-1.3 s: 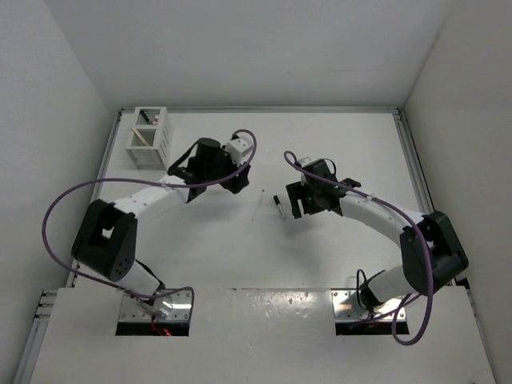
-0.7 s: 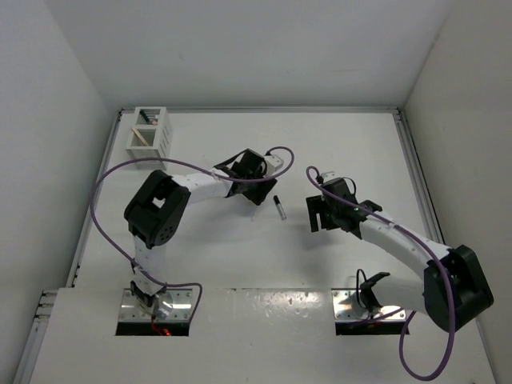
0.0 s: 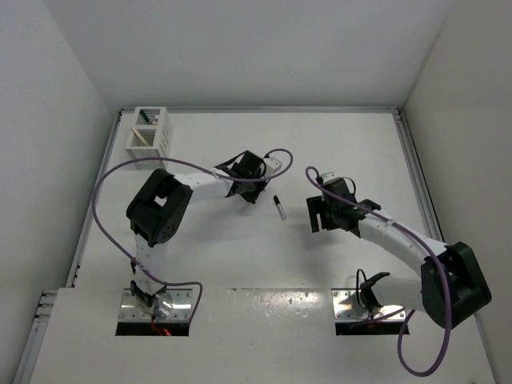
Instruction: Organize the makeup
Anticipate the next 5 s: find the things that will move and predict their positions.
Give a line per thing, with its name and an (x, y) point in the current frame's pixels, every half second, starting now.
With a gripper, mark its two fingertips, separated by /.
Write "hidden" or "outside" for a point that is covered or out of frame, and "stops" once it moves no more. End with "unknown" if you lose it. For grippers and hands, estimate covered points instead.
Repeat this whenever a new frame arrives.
thin white makeup brush: (259, 200) (244, 157) (222, 105) (144, 92) (134, 120) hidden hidden hidden hidden (143, 139) hidden
clear tube with black cap: (279, 207) (279, 207) (279, 207) (279, 207) (279, 207) (279, 207) (279, 207) (279, 207) (269, 190) (242, 163) (225, 157)
robot's left gripper: (255, 195)/(255, 195) (247, 151)/(247, 151) (225, 95)/(225, 95) (136, 85)/(136, 85) (131, 115)/(131, 115) (137, 123)/(137, 123) (141, 132)/(146, 132) (140, 131)/(153, 132) (143, 113)/(156, 117) (197, 130)/(202, 143) (218, 140)/(219, 155)
robot's right gripper: (314, 224)/(334, 220) (309, 217)/(328, 212) (293, 202)/(311, 196) (281, 194)/(298, 188) (275, 193)/(291, 188) (276, 196)/(293, 191) (275, 206)/(292, 201) (282, 213)/(290, 210) (282, 209)/(283, 209) (241, 166)/(241, 166) (229, 167)/(229, 166)

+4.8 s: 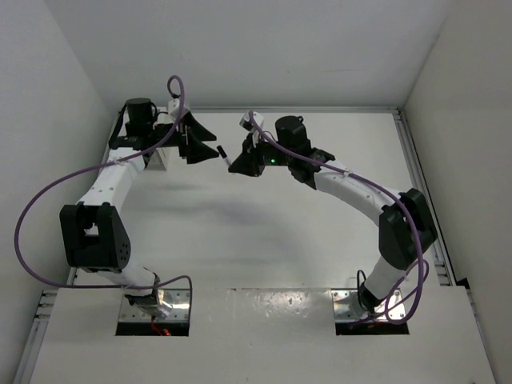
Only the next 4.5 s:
clear tube with black cap: (226, 158) (224, 157) (224, 156) (197, 134) (148, 115) (148, 118) hidden (152, 119) stops
robot's left gripper: (216, 138)/(218, 153) (227, 147)/(227, 155) (228, 152)/(228, 154) (184, 104)/(187, 106) (139, 94)/(142, 94) (144, 101)/(147, 102) (141, 107)/(157, 109) (97, 67)/(120, 66) (67, 150)/(90, 141) (82, 167)/(103, 156)
robot's right gripper: (230, 167)/(230, 167) (227, 167)/(227, 166) (224, 173)/(235, 158) (240, 171)/(260, 156) (246, 175)/(266, 162) (247, 173)/(267, 159) (250, 175)/(270, 162) (268, 170)/(291, 161) (323, 182)/(351, 181) (324, 182)/(353, 179)

